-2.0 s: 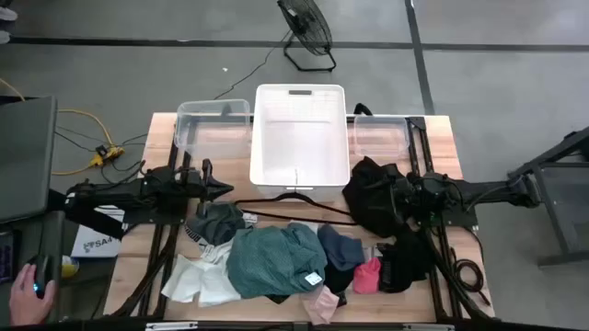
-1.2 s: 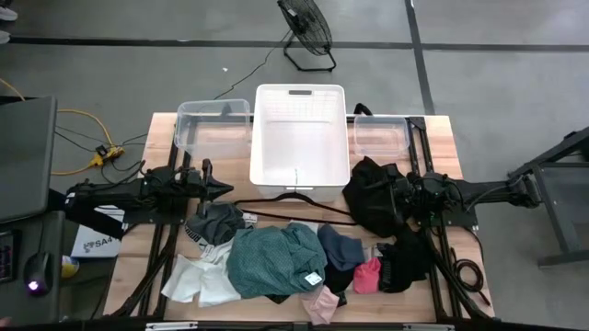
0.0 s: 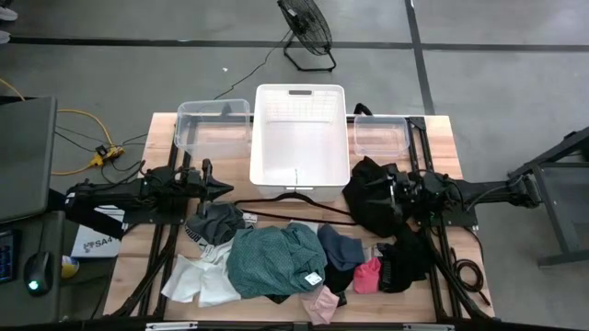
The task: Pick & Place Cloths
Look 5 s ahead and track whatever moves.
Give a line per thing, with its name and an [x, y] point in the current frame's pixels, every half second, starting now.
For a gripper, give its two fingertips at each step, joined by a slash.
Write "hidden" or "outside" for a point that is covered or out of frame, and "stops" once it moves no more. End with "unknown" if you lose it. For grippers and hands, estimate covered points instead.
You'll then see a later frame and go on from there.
black shirt: [376, 197] [376, 197] [376, 197] [376, 197] [376, 197] [376, 197] [376, 197] [377, 197] [377, 196] [378, 196] [377, 179]
robot's right gripper: [365, 200]/[365, 186] [366, 190]/[367, 177] [373, 187]/[379, 175] [389, 204]/[394, 189] [390, 220]/[391, 204] [385, 220]/[385, 203] [374, 219]/[371, 201] [374, 224]/[373, 208] [377, 226]/[376, 213] [380, 220]/[380, 219] [392, 201]/[393, 199]

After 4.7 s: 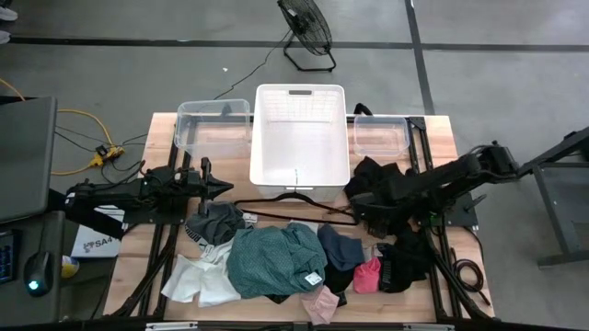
black shirt: [378, 196] [376, 168] [373, 139] [371, 111] [305, 103] [293, 124] [292, 148] [294, 150] [294, 150] [295, 155] [295, 155]
robot's right gripper: [382, 216]/[382, 214] [396, 186]/[397, 185] [388, 161]/[389, 159] [387, 116]/[389, 114] [336, 97]/[338, 95] [303, 117]/[304, 116] [299, 138]/[299, 136] [306, 145]/[307, 142] [307, 147]/[309, 140] [318, 144]/[324, 131] [359, 159]/[368, 148]

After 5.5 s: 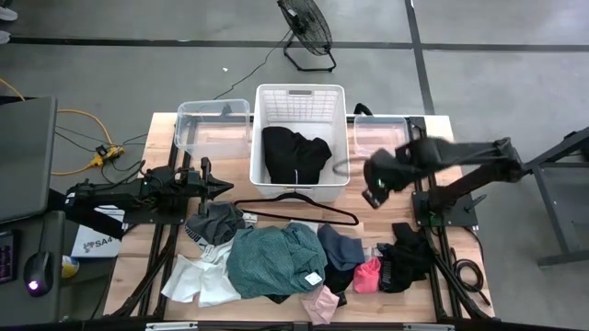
black underwear: [404, 259] [404, 259] [404, 259] [404, 259] [403, 259] [402, 239] [382, 211] [381, 187] [378, 162] [361, 143] [343, 124]
robot's left gripper: [234, 188]/[234, 188] [234, 188]/[234, 188] [234, 188]/[234, 188] [234, 188]/[234, 188] [234, 188]/[234, 188] [234, 188]/[234, 188] [234, 188]/[234, 188] [234, 188]/[234, 188] [234, 187]/[234, 187] [233, 185]/[233, 185] [220, 155]/[220, 156]
robot's right gripper: [376, 193]/[389, 183] [383, 235]/[398, 229] [396, 248]/[412, 245] [402, 241]/[418, 242] [399, 240]/[408, 240] [408, 219]/[408, 219] [384, 193]/[385, 192] [377, 171]/[378, 171] [379, 146]/[380, 146] [377, 125]/[377, 125] [351, 103]/[351, 103]

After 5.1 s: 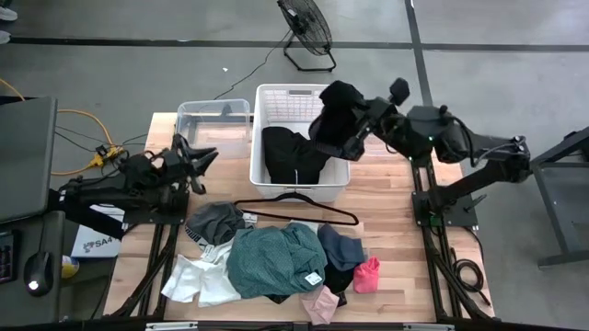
black underwear: [338, 120] [306, 110] [283, 110] [279, 117] [279, 118] [271, 116] [247, 108] [226, 101] [223, 105] [223, 113] [222, 122]
robot's left gripper: [216, 146]/[218, 151] [230, 118]/[243, 143] [259, 107]/[274, 133] [268, 105]/[283, 131] [277, 119]/[279, 125] [275, 121]/[275, 121] [225, 96]/[226, 97] [209, 88]/[209, 88] [209, 94]/[209, 94] [207, 119]/[207, 119] [215, 125]/[215, 125]
robot's right gripper: [345, 98]/[345, 97] [309, 82]/[309, 82] [288, 83]/[288, 83] [281, 99]/[281, 98] [281, 99]/[281, 99] [280, 105]/[284, 95] [295, 113]/[304, 97] [296, 125]/[304, 108] [297, 130]/[305, 113] stops

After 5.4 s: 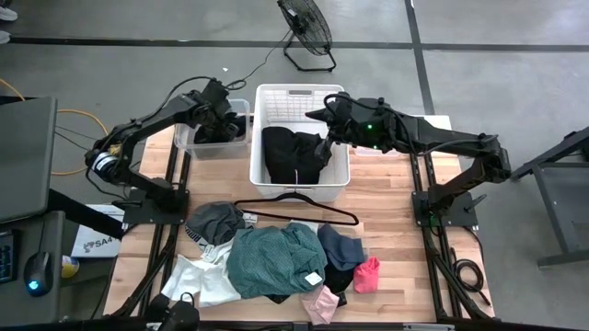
bright pink socks: [366, 275] [366, 275] [366, 275] [366, 275] [366, 275] [366, 275] [367, 276] [374, 272] [388, 252] [390, 209] hidden
robot's left gripper: [221, 123]/[222, 123] [216, 116]/[224, 122] [213, 113]/[225, 121] [221, 124]/[228, 133] [231, 143]/[236, 153] [232, 144]/[237, 154] [232, 144]/[237, 155] [235, 156]/[238, 167] [229, 161]/[230, 173] stops
robot's right gripper: [299, 132]/[306, 116] [300, 134]/[307, 118] [308, 138]/[316, 122] [332, 164]/[342, 148] [354, 218]/[364, 204] [361, 272]/[366, 257] [369, 281]/[374, 267] [380, 276]/[381, 275] [395, 255]/[395, 255] [394, 202]/[394, 202] [397, 164]/[397, 164]

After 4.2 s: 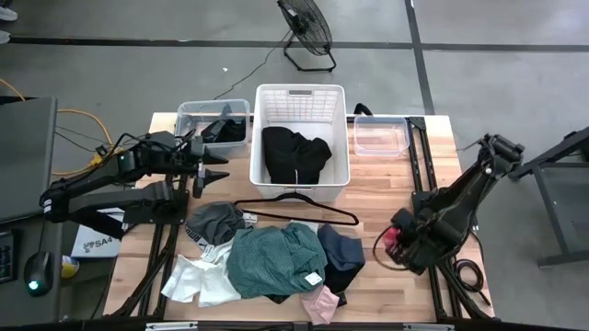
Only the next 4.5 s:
bright pink socks: [394, 239] [387, 188] hidden hidden hidden [385, 137] stops
robot's right gripper: [399, 235]/[399, 235] [396, 182]/[396, 182] [394, 151]/[394, 151] [395, 123]/[395, 123] [383, 131]/[383, 131] [379, 134]/[386, 134] [378, 136]/[389, 135] [372, 165]/[382, 162] [363, 212]/[372, 208] [355, 247]/[363, 243]

